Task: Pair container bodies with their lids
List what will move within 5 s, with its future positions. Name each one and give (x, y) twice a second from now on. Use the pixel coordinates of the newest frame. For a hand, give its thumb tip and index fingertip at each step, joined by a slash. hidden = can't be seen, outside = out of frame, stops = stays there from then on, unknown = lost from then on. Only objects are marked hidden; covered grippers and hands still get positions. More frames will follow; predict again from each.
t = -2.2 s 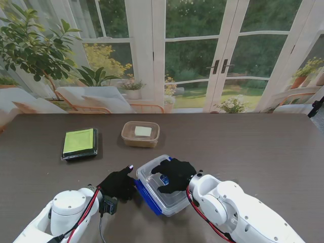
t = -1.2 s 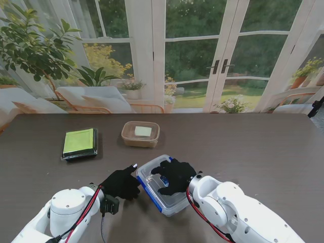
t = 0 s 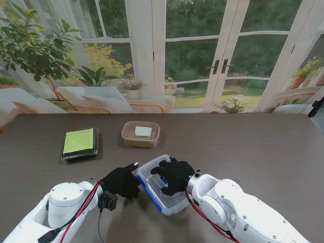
clear plastic container with blue clips: (166, 185) (166, 185) (167, 185) (167, 185) (167, 185) (167, 185) (167, 185) (167, 185) (169, 180) (173, 176) (172, 178)
left black-gloved robot hand: (137, 164)/(140, 182) (143, 158)/(148, 176) (145, 154)/(151, 171) (141, 152)/(145, 167) (138, 150)/(140, 162) (141, 149)/(139, 159) (145, 154)/(142, 162) (149, 156)/(145, 164) (156, 151)/(149, 158) (159, 148)/(151, 156) (157, 155)/(148, 162)
right black-gloved robot hand: (161, 190)/(151, 173) (161, 190)/(151, 172) (162, 189)/(152, 171) (163, 187)/(154, 168) (169, 184)/(164, 169) (181, 189)/(183, 180) (188, 207)/(191, 202) (187, 211)/(190, 205) (192, 195)/(195, 189) (196, 188)/(200, 182) (195, 187)/(200, 181)

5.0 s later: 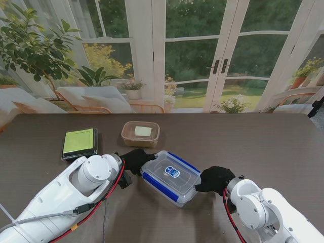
clear plastic container with blue clips: (172, 178) (174, 177) (178, 176) (182, 174) (186, 173) (187, 173) (188, 169) (189, 167) (191, 167) (196, 170) (196, 172)
left black-gloved robot hand: (157, 155)/(148, 162) (161, 153)/(151, 161) (163, 154)/(154, 163) (166, 155)/(156, 165) (168, 156)/(159, 167) (169, 157)/(159, 167) (170, 152)/(161, 163) (172, 148)/(163, 160) (177, 145)/(166, 157) (182, 148)/(171, 160) (178, 153)/(169, 164)
right black-gloved robot hand: (195, 187)/(200, 181) (196, 180)/(204, 175) (198, 177)/(206, 171) (199, 173)/(208, 167) (200, 170)/(211, 163) (199, 169)/(210, 162) (200, 164)/(212, 158) (200, 163)/(212, 157) (195, 158)/(201, 151) (200, 156)/(208, 149) (215, 160)/(225, 156)

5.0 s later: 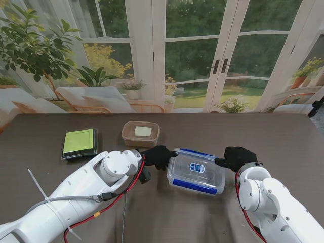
clear plastic container with blue clips: (196, 172) (195, 173) (191, 168) (194, 161) (198, 159) stops
left black-gloved robot hand: (178, 153)/(169, 164) (177, 154)/(168, 166) (175, 148)/(165, 159) (177, 146)/(168, 157) (179, 146)/(170, 157) (179, 148)/(170, 158) (178, 151)/(168, 160) (173, 154)/(163, 163) (162, 152)/(152, 160) (153, 151)/(149, 145) (150, 161)/(146, 145)
right black-gloved robot hand: (215, 160)/(225, 156) (210, 168)/(222, 164) (207, 162)/(219, 158) (208, 152)/(221, 149) (209, 148)/(221, 144) (209, 146)/(220, 142) (209, 146)/(219, 141) (212, 144)/(222, 138) (213, 133)/(221, 126) (206, 135)/(209, 125) (200, 154)/(199, 142)

